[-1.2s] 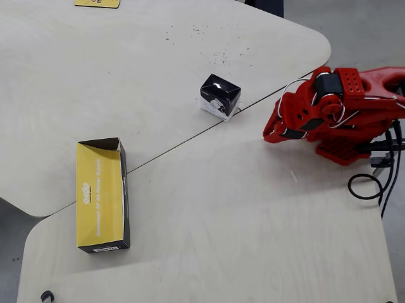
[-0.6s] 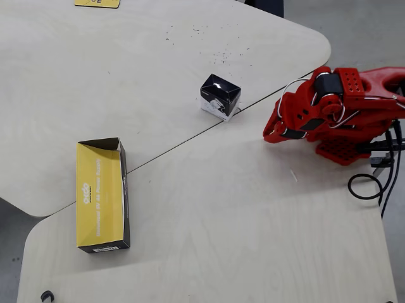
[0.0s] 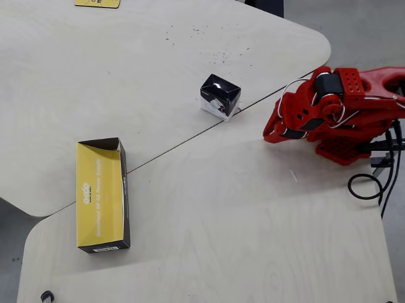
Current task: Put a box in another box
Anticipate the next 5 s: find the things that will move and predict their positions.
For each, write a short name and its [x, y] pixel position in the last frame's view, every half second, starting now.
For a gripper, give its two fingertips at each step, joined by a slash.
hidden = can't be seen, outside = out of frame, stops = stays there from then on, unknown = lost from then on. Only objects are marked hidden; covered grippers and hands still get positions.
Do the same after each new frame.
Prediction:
gripper: [265, 138]/[265, 138] [265, 138]/[265, 138] [265, 138]/[265, 138] [265, 138]/[265, 138] [265, 139]/[265, 140] [239, 143]/[235, 155] [215, 105]/[199, 126] [211, 61]/[194, 93] [218, 65]/[201, 96] [225, 75]/[208, 104] [223, 80]/[215, 95]

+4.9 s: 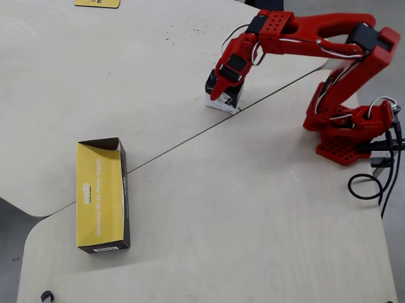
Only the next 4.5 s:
small black and white box: [224, 92] [218, 93] [177, 129] [125, 158] [109, 181] [112, 185] [107, 192] [108, 199] stops
gripper: [222, 79]/[212, 98] [215, 84]/[205, 97] [177, 117]/[161, 125] [129, 149]/[110, 151] [110, 174]/[90, 174] [117, 175]/[100, 178] [118, 175]/[89, 179] [146, 156]/[123, 176] [227, 127]/[225, 137] [265, 138]/[265, 138]

